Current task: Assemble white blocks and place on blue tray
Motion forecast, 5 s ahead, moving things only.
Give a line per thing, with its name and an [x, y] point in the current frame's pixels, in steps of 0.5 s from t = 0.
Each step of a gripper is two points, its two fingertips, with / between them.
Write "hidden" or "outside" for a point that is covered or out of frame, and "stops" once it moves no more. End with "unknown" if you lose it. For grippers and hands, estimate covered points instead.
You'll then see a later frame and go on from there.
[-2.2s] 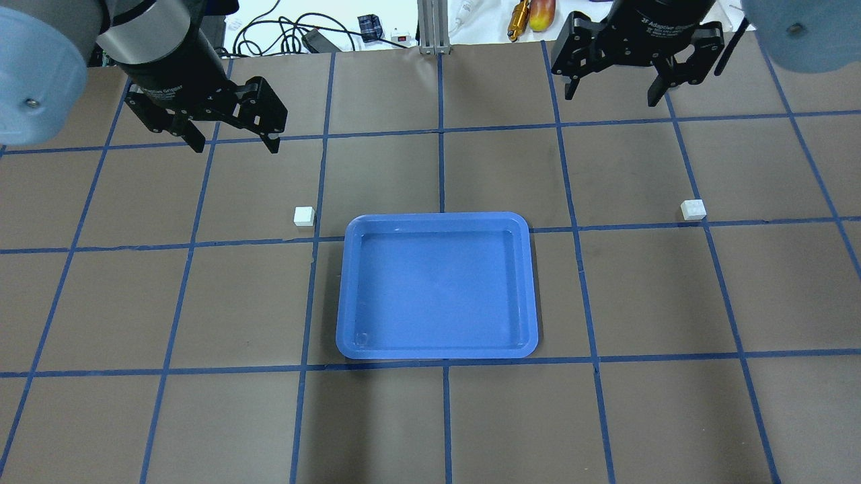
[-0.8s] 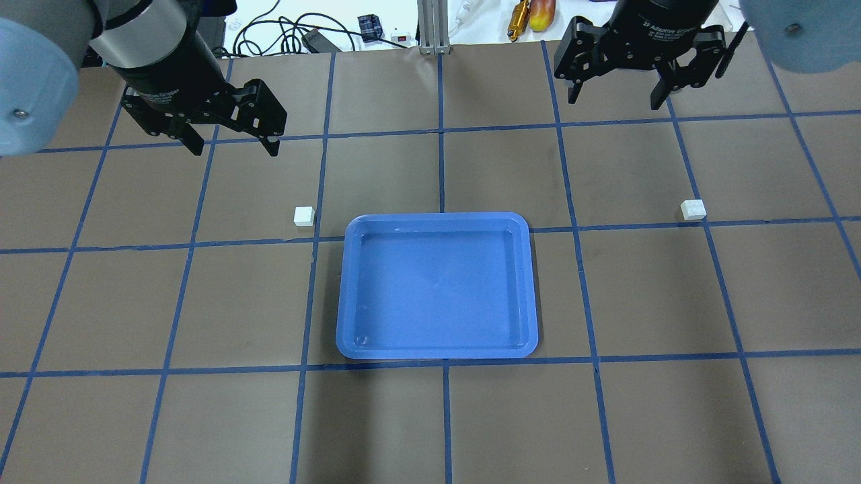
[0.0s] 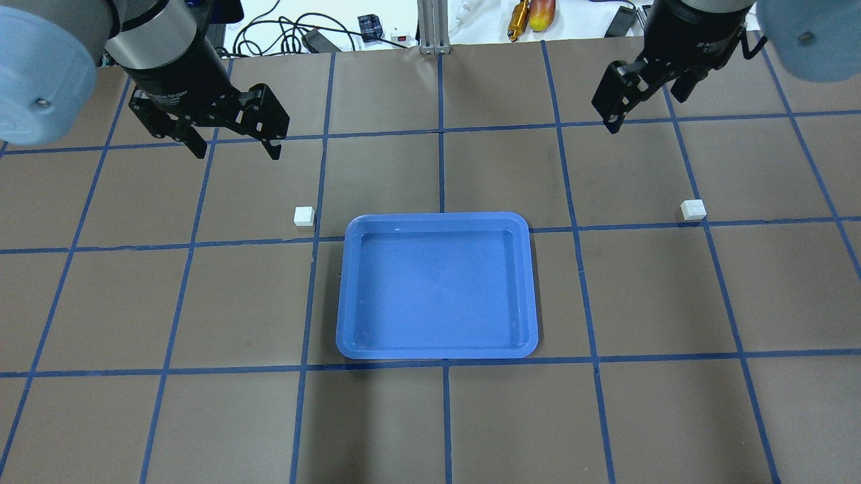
white block: [304, 216] [304, 216] [304, 216] [304, 216] [304, 216] [303, 215] [310, 207] [349, 203] [411, 224] [418, 243] [425, 262]
white block: [693, 210] [693, 210] [693, 210] [693, 210] [693, 210] [693, 210] [693, 210] [693, 210] [692, 208] [688, 200] [684, 191]
robot's left gripper: [208, 154]/[276, 155] [228, 155]/[287, 157] [269, 172]/[317, 175] [285, 192]/[328, 195] [280, 213]/[320, 215] [290, 217]/[314, 218] [299, 208]/[315, 208] [353, 205]/[372, 204] [411, 231]/[430, 228] [425, 266]/[444, 264] [424, 277]/[443, 274]
robot's right gripper: [613, 128]/[676, 100] [672, 205]/[720, 166] [714, 225]/[745, 186] [733, 223]/[744, 182] [725, 211]/[724, 168] [721, 216]/[714, 174] [718, 227]/[706, 186] [714, 232]/[701, 191] [709, 233]/[698, 196] [704, 221]/[699, 205] [706, 205]/[701, 188]

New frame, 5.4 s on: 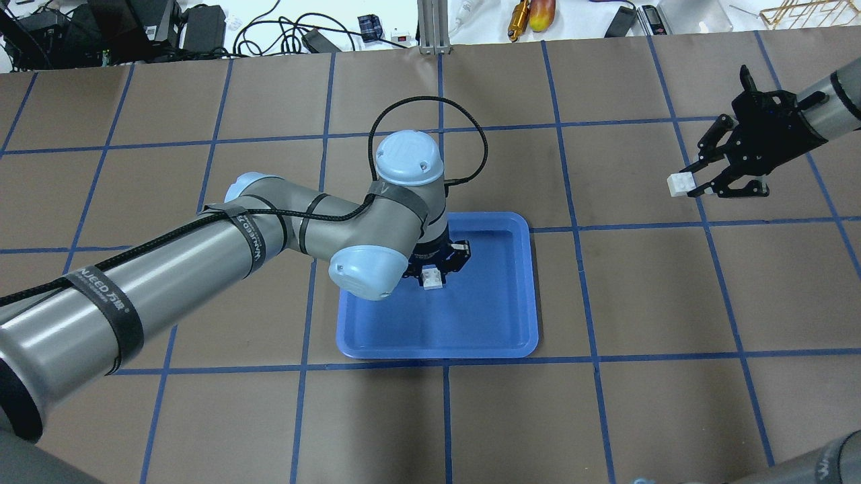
white block: [681, 184] [605, 192] [542, 209] [514, 227] [497, 247] [484, 257] [473, 259] [466, 266] [463, 269] stops
robot's left gripper: [423, 283]/[442, 281] [410, 269]/[450, 264] [384, 260]/[431, 252] [401, 277]/[424, 273] [424, 276]/[424, 276] [430, 276]/[430, 276] stops
robot's right gripper: [676, 191]/[669, 173] [611, 192]/[603, 173] [552, 214]/[544, 196] [498, 252]/[489, 235] [500, 263]/[491, 246] [496, 263]/[489, 246] [483, 266]/[477, 249] [475, 273]/[468, 256] [472, 276]/[466, 259] [469, 280]/[462, 263] [469, 287]/[461, 266]

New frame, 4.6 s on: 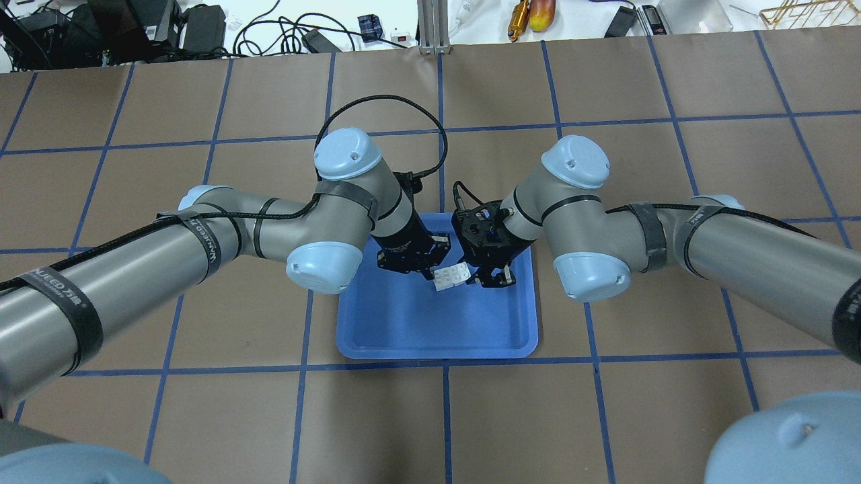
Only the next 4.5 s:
robot's left gripper: [432, 276]/[432, 276] [432, 275]/[432, 275] [431, 272]/[432, 272] [411, 251]/[412, 251] [351, 197]/[352, 197] [293, 168]/[293, 168] [238, 162]/[238, 162] [216, 152]/[217, 152] [205, 151]/[214, 151] [187, 125]/[244, 124]
robot's right gripper: [469, 281]/[462, 264] [472, 291]/[459, 261] [478, 280]/[461, 236] [514, 226]/[498, 179] [605, 198]/[589, 149] [667, 196]/[676, 146] [637, 188]/[696, 156] [585, 171]/[655, 156] [583, 142]/[654, 135] [582, 129]/[654, 125]

